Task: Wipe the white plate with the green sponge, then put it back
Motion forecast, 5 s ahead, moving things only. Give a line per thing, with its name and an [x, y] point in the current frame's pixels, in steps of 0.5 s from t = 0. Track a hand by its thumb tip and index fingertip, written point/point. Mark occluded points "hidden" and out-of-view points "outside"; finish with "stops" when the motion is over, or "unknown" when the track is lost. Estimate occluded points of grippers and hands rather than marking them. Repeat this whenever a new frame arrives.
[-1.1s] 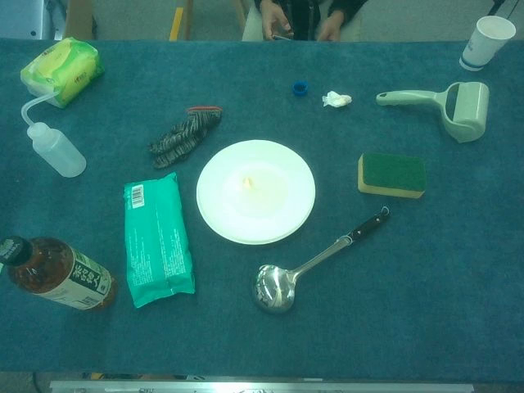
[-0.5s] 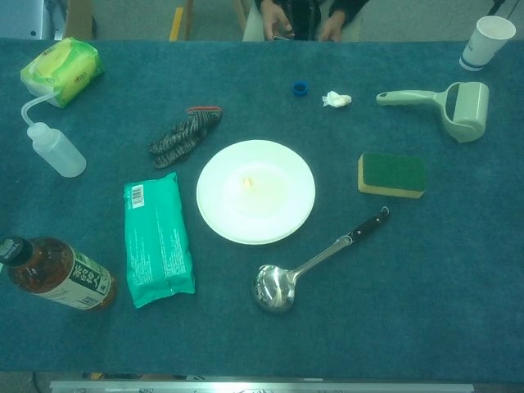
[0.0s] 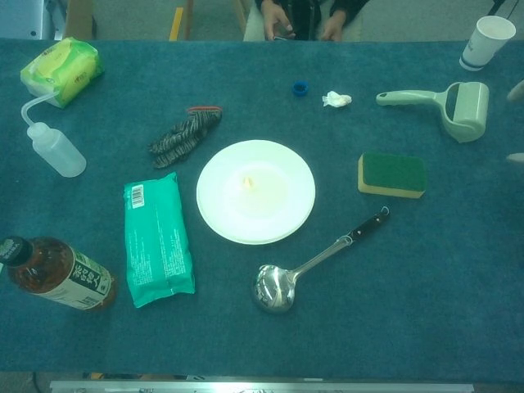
green and yellow sponge: [391, 174] [391, 174] [391, 174] [391, 174] [391, 173] [386, 164] [363, 140] [323, 151] [284, 161] [269, 167] [273, 168]
silver robot hand: [508, 158]/[509, 98] [470, 169]/[449, 116] [449, 186]/[432, 134] [424, 194]/[411, 145] [413, 193]/[401, 150] [409, 183]/[396, 145] [388, 156]/[371, 119] [351, 160]/[327, 127] [313, 164]/[286, 136] [299, 166]/[270, 141] [303, 168]/[273, 142]
human hand on the left: [291, 29]/[273, 41] [289, 32]/[273, 41] [289, 32]/[273, 41] [291, 33]/[273, 40] [295, 35]/[275, 40] [300, 36]/[279, 40] [310, 35]/[290, 40] [320, 33]/[302, 41] [324, 17]/[319, 35] [316, 11]/[327, 29] [300, 17]/[311, 31]
human hand on the right: [323, 38]/[335, 42] [324, 38]/[335, 42] [323, 38]/[335, 42] [324, 38]/[335, 42] [326, 38]/[337, 42] [331, 37]/[342, 42] [342, 36]/[353, 42] [356, 33]/[362, 41] [374, 28]/[374, 39] [382, 24]/[388, 37] outside

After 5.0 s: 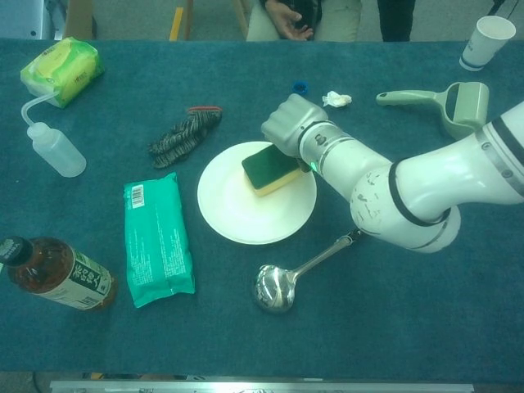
green and yellow sponge: [273, 168] [272, 161] [270, 169] [287, 164] [274, 165] [293, 163] [309, 142] [350, 152] [367, 166] stops
white plate: [257, 192] [253, 191] [255, 190] [264, 188] stops
silver robot hand: [303, 168]/[273, 142] [302, 160]/[272, 136] [301, 168]/[270, 144] [318, 163]/[287, 139] [306, 165]/[274, 139] [323, 164]/[293, 138] [341, 150]/[311, 117] [383, 163]/[350, 120] [411, 171]/[377, 111] [463, 149]/[449, 62] [512, 132]/[521, 26]
human hand on the left: [300, 17]/[311, 31] [305, 20]/[315, 34] [307, 20]/[317, 34] [309, 20]/[318, 32] [312, 19]/[315, 33] [294, 7]/[300, 20] [262, 2]/[265, 13] [261, 2]/[259, 9] [274, 1]/[273, 9] [287, 2]/[291, 12] [289, 3]/[296, 14]
human hand on the right: outside outside outside outside outside [353, 20]/[358, 27] [264, 2]/[257, 7] [263, 4]/[262, 12] [284, 6]/[284, 16] [305, 9]/[303, 19] [309, 14]/[307, 23]

